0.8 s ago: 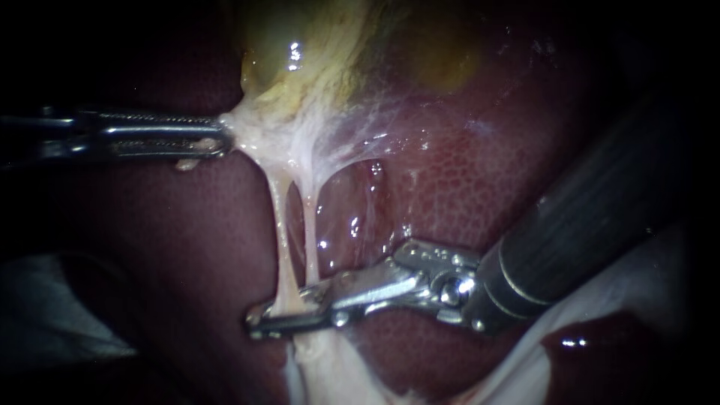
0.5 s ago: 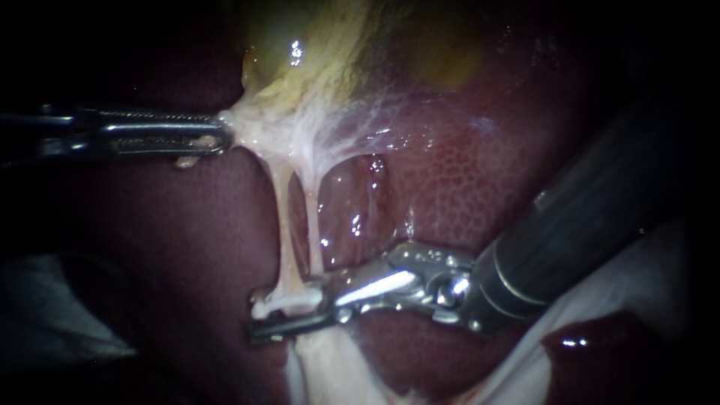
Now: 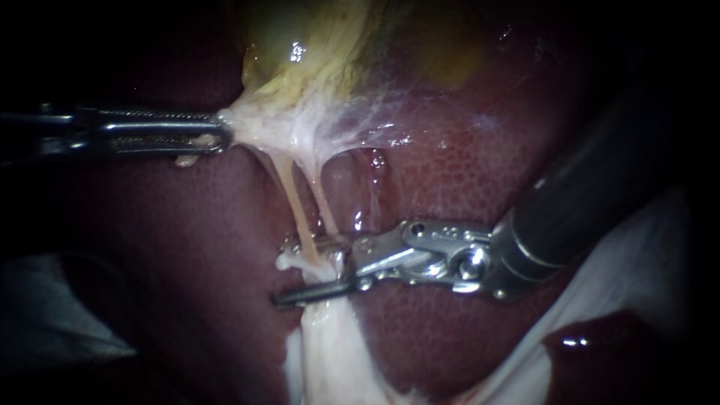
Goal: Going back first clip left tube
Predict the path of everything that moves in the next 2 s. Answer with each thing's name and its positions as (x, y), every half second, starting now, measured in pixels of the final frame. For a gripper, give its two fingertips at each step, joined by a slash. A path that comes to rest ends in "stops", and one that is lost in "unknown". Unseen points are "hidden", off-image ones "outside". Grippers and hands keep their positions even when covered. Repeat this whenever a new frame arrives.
white surgical clip: (306, 266) (296, 277) (303, 283) (310, 290) (314, 294)
left gripper: (225, 119)/(229, 141) (225, 119)/(229, 141) (239, 127)/(243, 147) (253, 134)/(256, 154) (261, 138)/(264, 158)
right gripper: (282, 244)/(276, 300) (332, 246)/(330, 307) (370, 227)/(369, 292) (408, 207)/(407, 276) (431, 196)/(431, 267)

